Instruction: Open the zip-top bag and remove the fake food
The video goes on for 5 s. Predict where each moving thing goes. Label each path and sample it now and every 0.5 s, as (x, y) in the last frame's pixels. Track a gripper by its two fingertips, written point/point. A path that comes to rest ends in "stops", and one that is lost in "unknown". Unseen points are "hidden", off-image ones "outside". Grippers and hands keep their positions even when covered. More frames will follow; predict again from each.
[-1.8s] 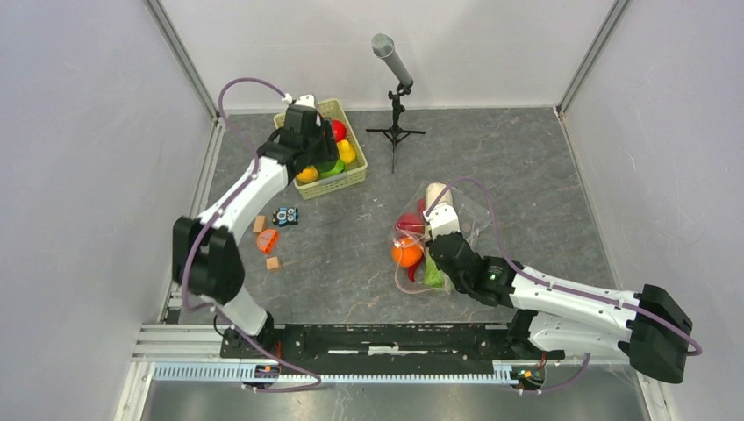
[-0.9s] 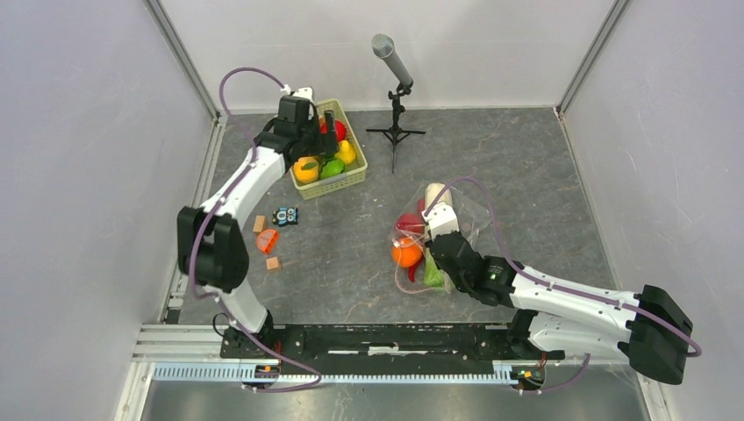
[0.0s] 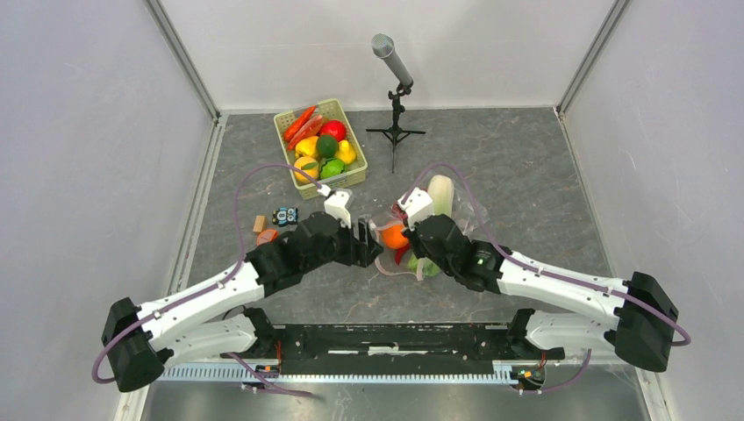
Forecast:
toy orange: (395, 236) (396, 238) (398, 238) (400, 230) (400, 227) (401, 225) (403, 223) (405, 221) hidden (400, 221) (394, 230)
long red chili pepper: (408, 238) hidden (408, 236) (408, 234) (408, 234) (410, 232) (412, 231) (413, 230) hidden (418, 230) (424, 234)
green and white toy cabbage: (434, 227) (433, 227) (432, 227) (434, 227) (435, 227) (437, 227) (440, 227) (441, 227) (446, 233) stops
dark red toy fruit: (405, 212) (413, 204) (417, 202) (425, 200) (428, 200) (431, 202) (434, 203) (435, 204) (437, 206) (441, 209) (448, 208)
robot's left gripper: (360, 242)/(381, 247) (381, 242)/(400, 246) (381, 240)/(401, 239) (380, 235)/(402, 230) (388, 233)/(402, 229) (384, 236)/(403, 229) (389, 232)/(409, 225) (390, 226)/(408, 221) (396, 222)/(413, 217) (393, 223)/(406, 219) (383, 232)/(397, 230)
robot's right gripper: (410, 228)/(410, 228) (403, 232)/(403, 232) (402, 237)/(402, 237) (399, 238)/(399, 238) (396, 237)/(396, 237) (399, 238)/(399, 238) (402, 234)/(402, 234) (400, 234)/(400, 234) (392, 241)/(392, 241) (404, 235)/(404, 235) (422, 227)/(422, 227)

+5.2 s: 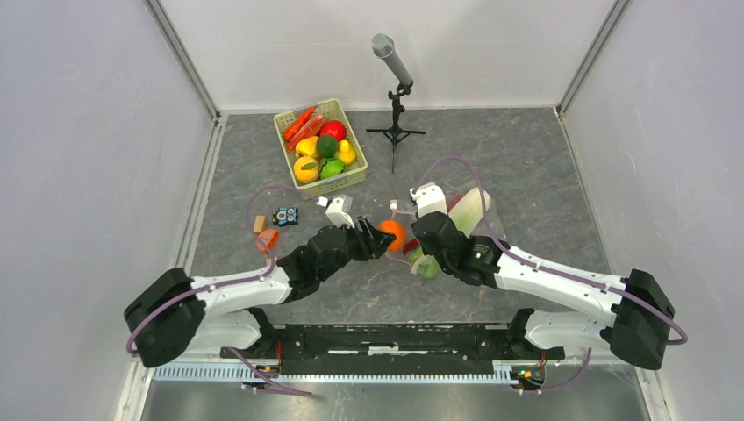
clear zip-top bag: (446, 230) (451, 228) (458, 227) stops
toy orange: (391, 235) (350, 195) (303, 148) (291, 129) stops
robot's left gripper: (378, 236)/(392, 235) (331, 192)/(350, 190) (292, 151)/(311, 145) (282, 126)/(299, 118) (279, 128)/(305, 118) (317, 154)/(344, 149) (370, 217)/(388, 218) (412, 241)/(423, 243) (419, 246)/(429, 248) (423, 248)/(436, 250) (427, 246)/(431, 246)
robot's right gripper: (426, 227)/(426, 227) (445, 229)/(445, 229) (450, 228)/(450, 228) (449, 227)/(449, 227) (446, 227)/(446, 227) (445, 226)/(445, 226) (442, 227)/(442, 227) (438, 230)/(438, 230) (436, 234)/(436, 234) stops

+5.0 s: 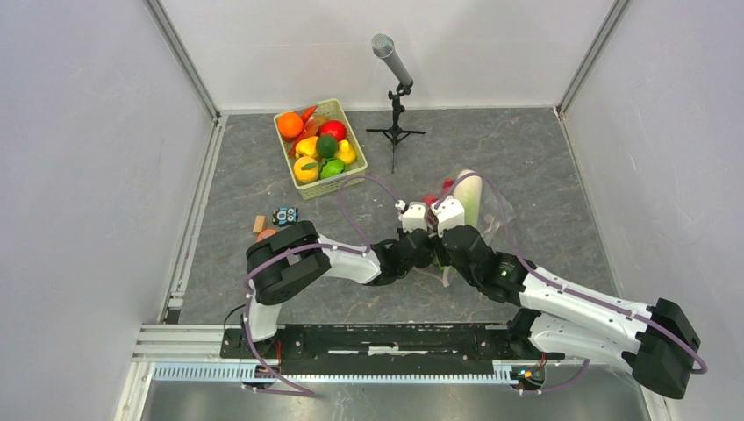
long red chili pepper: hidden (430, 234) (426, 246) (421, 256) (395, 251) (349, 215) (316, 169) (320, 135) hidden hidden (348, 141)
dark red toy fruit: (436, 206) (424, 216) (425, 219) (425, 220) (423, 222) (425, 224) (428, 226) stops
robot's left gripper: (427, 246)/(430, 246) (415, 258)/(415, 258) (411, 261)/(411, 261) (400, 275)/(400, 275) (369, 273)/(369, 273) (327, 245)/(327, 245) (300, 186)/(300, 186) (330, 160)/(330, 160) (342, 155)/(342, 155) (343, 156)/(343, 156) (342, 166)/(356, 161)
robot's right gripper: (435, 238)/(435, 238) (442, 237)/(442, 237) (447, 237)/(447, 237) (453, 237)/(453, 237) (458, 235)/(458, 235) (464, 233)/(464, 233) (467, 234)/(467, 234) stops

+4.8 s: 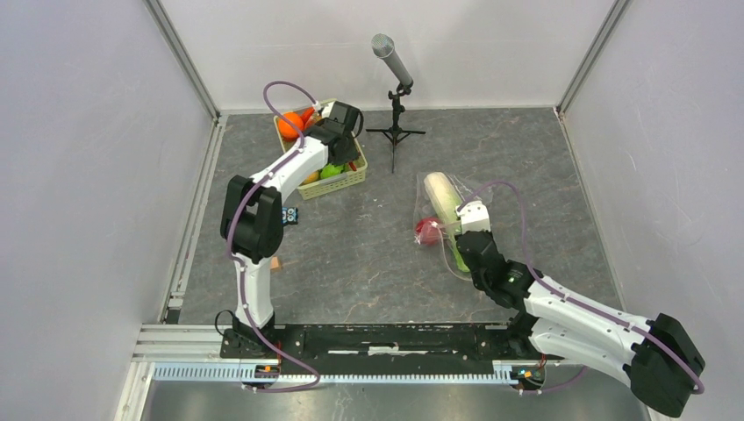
clear zip-top bag: (453, 222) (453, 222) (452, 219) (433, 218) (423, 219) (422, 220) (423, 220) (424, 222) (423, 224) (405, 219) (403, 211)
green and white toy cabbage: (453, 222) (453, 222) (450, 218) (435, 217) (427, 219) (425, 220) (425, 219) (424, 222) (421, 225) (411, 221) (412, 211)
dark red toy fruit: (428, 231) (428, 231) (424, 224) (404, 215) hidden hidden hidden hidden (396, 216) (388, 204) (391, 192)
robot's left gripper: (345, 160)/(351, 158) (338, 161)/(361, 153) (343, 183)/(368, 176) (350, 221)/(371, 219) (367, 238)/(376, 235) (384, 238)/(394, 234) (396, 255)/(413, 249) (415, 254)/(419, 252) (410, 251)/(410, 251) (401, 238)/(401, 238) (408, 223)/(408, 223)
robot's right gripper: (472, 235)/(472, 235) (471, 235)/(471, 235) (469, 225)/(469, 225) (430, 220)/(430, 220) (402, 226)/(402, 226) (397, 229)/(397, 229) (400, 234)/(400, 234) (407, 237)/(407, 237) (440, 236)/(440, 236) (430, 242)/(430, 242) (437, 245)/(437, 245)

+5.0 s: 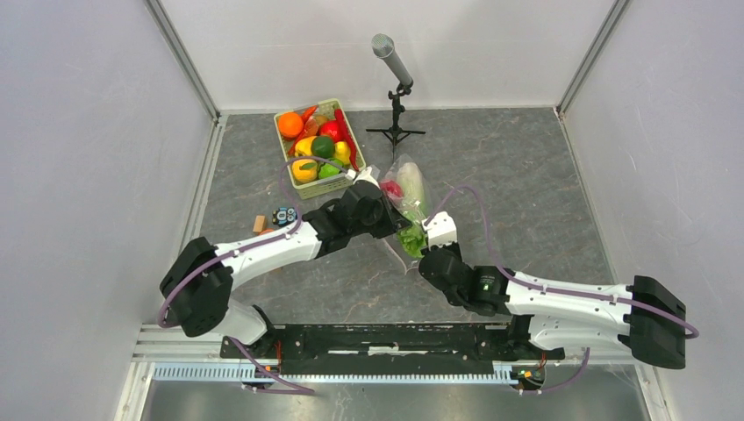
clear zip-top bag: (402, 210) (410, 221) (408, 220) (421, 218) (424, 215) (425, 208) (429, 196) (428, 207) (425, 212) stops
green and white toy cabbage: (412, 210) (416, 223) (414, 222) (429, 225) (432, 231) (432, 233) (426, 224) (421, 233) (420, 241) stops
dark red toy fruit: (391, 192) (390, 201) (387, 198) (401, 199) (407, 199) (410, 196) (407, 189) (405, 205) hidden (399, 216) (400, 216)
robot's left gripper: (408, 222)/(408, 222) (409, 228)/(409, 228) (400, 222)/(400, 222) (429, 227)/(429, 227) (413, 245)/(413, 245) (430, 238)/(430, 238) (400, 232)/(400, 232) (398, 253)/(399, 253) (395, 252)/(416, 255) (403, 258)/(431, 265) (396, 265)/(426, 273)
robot's right gripper: (434, 245)/(434, 245) (452, 240)/(452, 240) (452, 233)/(452, 233) (457, 233)/(457, 233) (464, 211)/(464, 211) (466, 227)/(466, 227) (478, 213)/(478, 213) (457, 226)/(457, 226) (445, 227)/(445, 227) stops

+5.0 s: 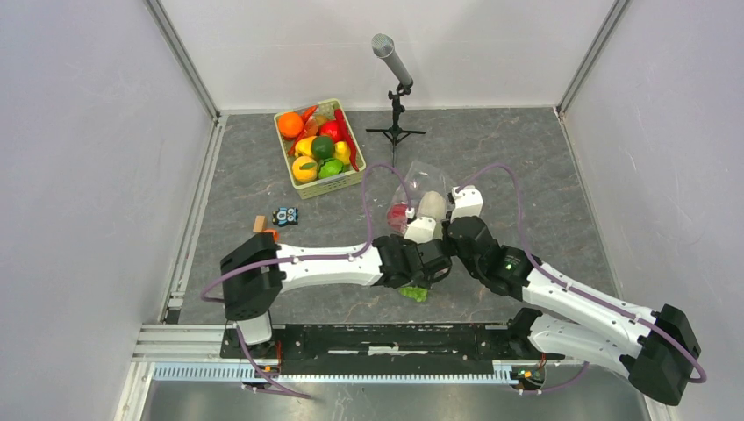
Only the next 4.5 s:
clear zip-top bag: (422, 209) (423, 209) (426, 208) (429, 207) (444, 211) (457, 212) (463, 214) stops
green and white toy cabbage: (423, 245) (425, 249) (425, 252) (424, 256) (404, 237) (377, 200) (340, 152) (330, 138) stops
dark red toy fruit: (400, 216) (403, 219) (408, 219) (414, 219) (435, 222) (453, 223) (466, 227) stops
robot's left gripper: (399, 269)/(424, 275) (419, 274)/(419, 274) (424, 259)/(424, 259) (411, 275)/(411, 275) (393, 280)/(393, 280) (351, 222)/(351, 222) (333, 167)/(333, 167) (334, 140)/(336, 140) (332, 140)/(344, 138) (329, 143)/(354, 138)
robot's right gripper: (444, 229)/(444, 229) (443, 221)/(443, 221) (460, 226)/(460, 226) (462, 215)/(462, 215) (477, 212)/(477, 212) (499, 219)/(499, 219) stops

